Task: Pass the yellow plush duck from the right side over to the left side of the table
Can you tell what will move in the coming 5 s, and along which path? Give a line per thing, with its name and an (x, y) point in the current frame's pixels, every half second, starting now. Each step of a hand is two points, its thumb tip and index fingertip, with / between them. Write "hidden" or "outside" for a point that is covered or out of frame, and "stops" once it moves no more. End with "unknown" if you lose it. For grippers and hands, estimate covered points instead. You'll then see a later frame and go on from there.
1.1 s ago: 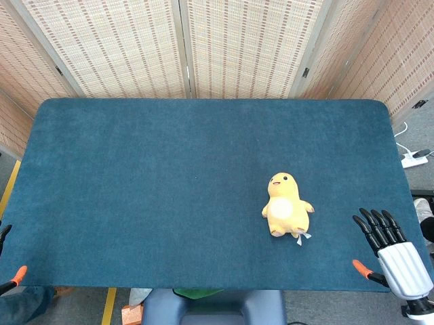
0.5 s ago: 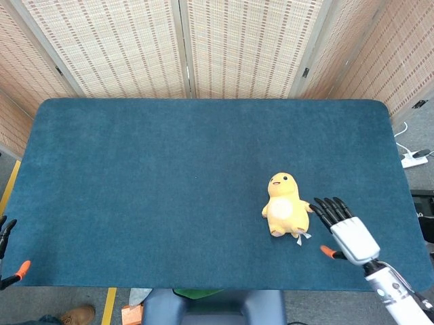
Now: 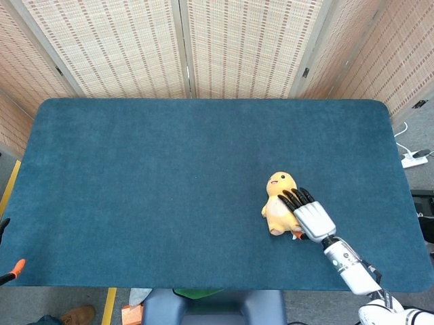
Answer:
yellow plush duck: (284, 205) (241, 218) (195, 236) (195, 232) (196, 233) (195, 233) (197, 232) (192, 227) (149, 221) (120, 223) (114, 228)
left robot hand: (24, 260)/(10, 219) (25, 261)/(10, 219) (24, 261)/(10, 220) (29, 263)/(16, 221) (74, 266)/(74, 225) (142, 268)/(161, 230) (185, 267)/(213, 236) (192, 256)/(213, 232) (153, 246)/(167, 225) (128, 249)/(140, 222) (125, 256)/(136, 220)
right robot hand: (292, 232)/(278, 196) (254, 240)/(236, 216) (204, 251)/(187, 235) (224, 251)/(199, 220) (279, 260)/(265, 220) (328, 264)/(333, 217) (345, 262)/(358, 212) (344, 265)/(355, 214) (337, 265)/(344, 216) (330, 270)/(331, 223) (323, 281)/(315, 235)

